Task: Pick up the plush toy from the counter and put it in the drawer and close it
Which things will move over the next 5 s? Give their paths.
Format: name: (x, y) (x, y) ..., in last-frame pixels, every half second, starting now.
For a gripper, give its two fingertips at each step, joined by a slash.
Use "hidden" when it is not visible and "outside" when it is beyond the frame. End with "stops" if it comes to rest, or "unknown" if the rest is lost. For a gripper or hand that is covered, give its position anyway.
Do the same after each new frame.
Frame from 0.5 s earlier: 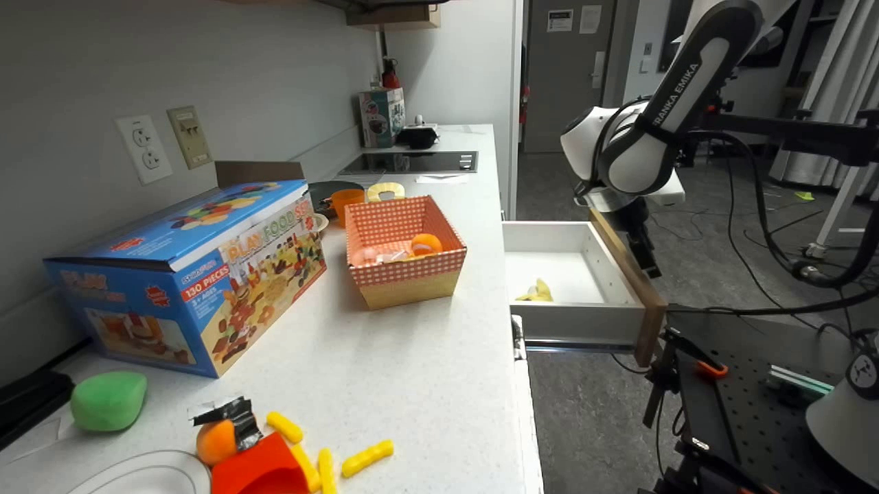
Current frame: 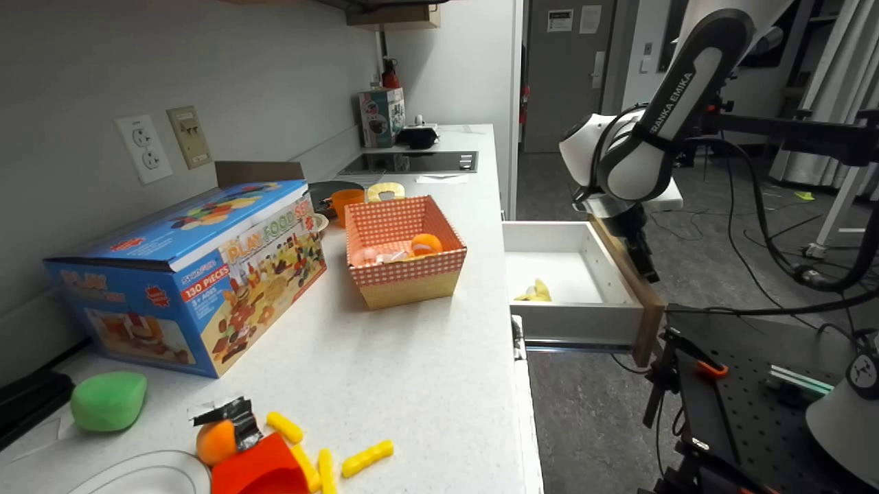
white drawer with wooden front: (577, 284) (551, 284) (525, 284) (496, 283) (467, 283) (459, 283) stops
gripper: (646, 253)/(652, 278) (625, 255)/(632, 280) (595, 261)/(601, 285) (564, 266)/(570, 288) (537, 262)/(540, 283) (525, 257)/(527, 279) (540, 252)/(543, 275) (564, 236)/(569, 260) (577, 220)/(582, 245) (584, 220)/(589, 245) (584, 220)/(589, 244)

